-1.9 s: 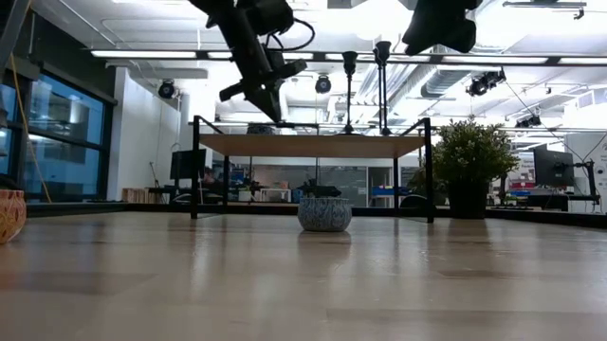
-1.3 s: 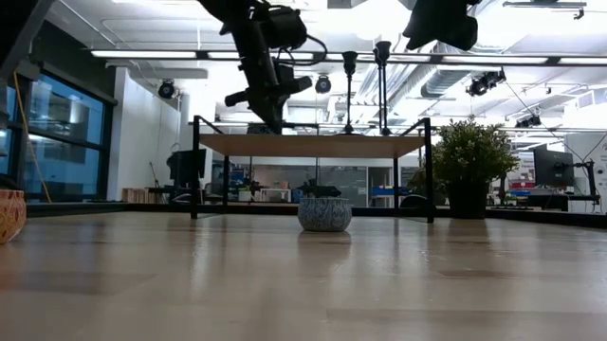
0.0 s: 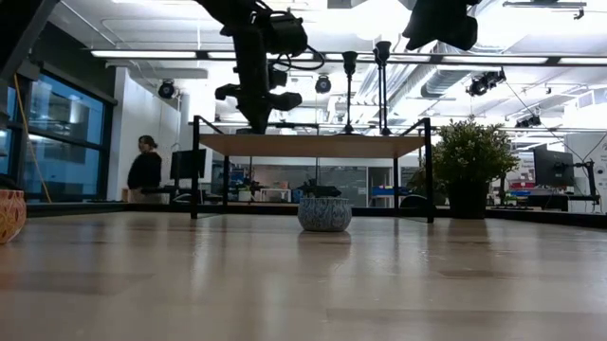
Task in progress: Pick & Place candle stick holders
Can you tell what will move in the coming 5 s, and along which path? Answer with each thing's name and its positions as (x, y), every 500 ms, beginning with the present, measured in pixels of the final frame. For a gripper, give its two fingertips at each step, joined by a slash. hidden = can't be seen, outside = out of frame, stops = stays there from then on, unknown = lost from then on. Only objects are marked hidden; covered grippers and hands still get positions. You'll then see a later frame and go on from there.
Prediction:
robot's left gripper: (261, 124)/(261, 124) (254, 125)/(254, 125) (267, 122)/(267, 122) (258, 128)/(258, 128) (269, 124)/(269, 124) (265, 86)/(265, 86) (278, 65)/(278, 65) (227, 73)/(227, 73) (97, 106)/(97, 106) (31, 131)/outside (45, 147)/outside
robot's right gripper: (404, 39)/(407, 48) (404, 39)/(407, 49) (404, 39)/(407, 49) (404, 39)/(407, 49) (404, 39)/(407, 49) (422, 34)/(424, 44) (451, 19)/(452, 29) (465, 23)/(465, 33) stops

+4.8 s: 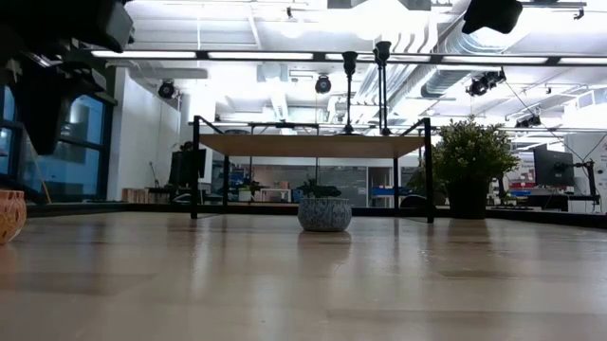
orange patterned candle holder: (4, 217) (4, 217) (4, 217) (4, 217) (4, 217) (3, 208) (2, 197) (0, 186) (58, 128) (130, 59) (210, 49)
robot's left gripper: (46, 135)/outside (53, 157)/outside (46, 175)/outside (32, 185)/outside (12, 186)/outside (3, 186)/outside outside outside (21, 126)/(21, 126) (130, 59)/(130, 59) (205, 48)/(205, 48)

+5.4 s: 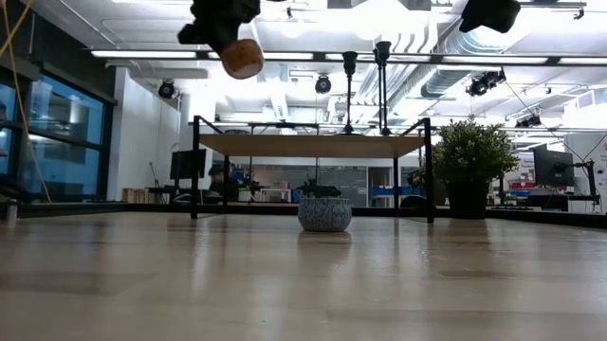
orange patterned candle holder: (242, 59) (261, 85) (268, 112) (271, 130) (268, 131) (267, 133) stops
robot's left gripper: (233, 55)/(233, 55) (256, 76)/(256, 76) (265, 107)/(265, 107) (266, 114)/(266, 114) (260, 115)/(260, 115) (259, 119)/(259, 119) stops
robot's right gripper: (463, 21)/(461, 31) (457, 20)/(456, 30) (443, 12)/(443, 22) (435, 10)/(436, 20) (432, 8)/(433, 18) stops

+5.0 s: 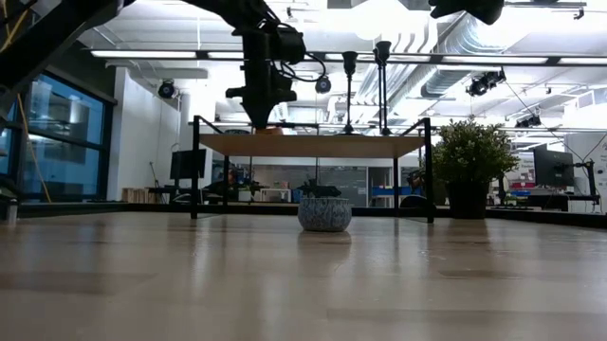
robot's left gripper: (260, 123)/(260, 123) (260, 123)/(260, 123) (263, 123)/(263, 123) (261, 123)/(265, 124) (261, 117)/(266, 118) (258, 100)/(262, 101) (247, 74)/(252, 75) (241, 63)/(245, 63) (199, 55)/(203, 50) (155, 53)/(156, 47) (143, 52)/(142, 46)
robot's right gripper: (430, 7)/(431, 16) (430, 7)/(431, 16) (431, 5)/(432, 15) (431, 5)/(432, 15) (431, 5)/(432, 15) (433, 1)/(434, 12) (463, 11)/(462, 23) (514, 15)/(507, 32) (586, 34)/(572, 54) outside outside

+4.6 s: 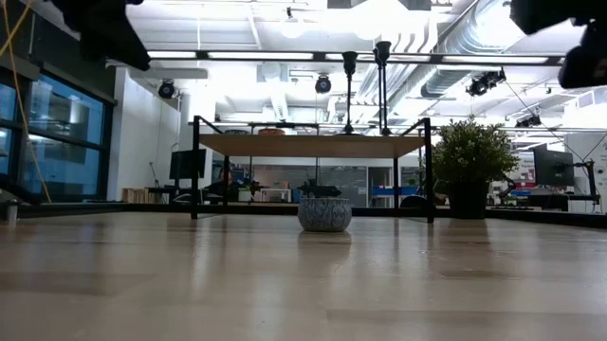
brown floral candle holder: hidden hidden hidden hidden hidden hidden (605, 230) (602, 231) (536, 226) (515, 227) (511, 211)
robot's left gripper: (149, 54)/(150, 48) (143, 52)/(141, 46) (140, 51)/(138, 44) (140, 51)/(137, 44) (139, 50)/(136, 44) (137, 49)/(134, 42) (137, 49)/(134, 42) (137, 50)/(134, 42) (137, 49)/(134, 42) (137, 50)/(134, 42) (133, 53)/(130, 46)
robot's right gripper: outside outside outside outside outside outside outside outside/(605, 247) (582, 174)/(506, 197) (512, 169)/(463, 190) (547, 205)/(485, 213)

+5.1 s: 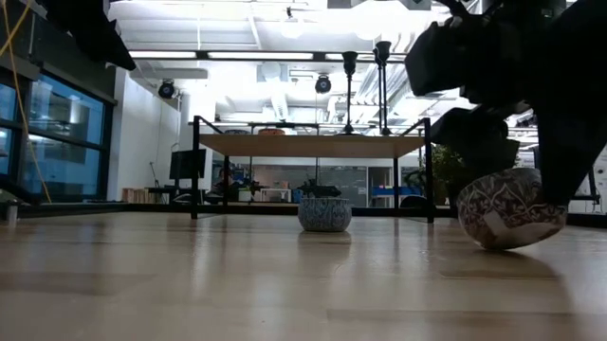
brown floral candle holder: (511, 208) (517, 212) (521, 228) (522, 229) (523, 229) (520, 228) (516, 227) (510, 218) (494, 194) (394, 129) (291, 96)
robot's right gripper: (546, 204)/(485, 213) (553, 198)/(490, 211) (555, 196)/(494, 210) (534, 191)/(488, 210) (574, 192)/(496, 212) (575, 233)/(490, 229) (560, 259)/(476, 247) (549, 257)/(477, 246) (525, 221)/(471, 225) (397, 133)/(383, 154) (282, 99)/(294, 116)

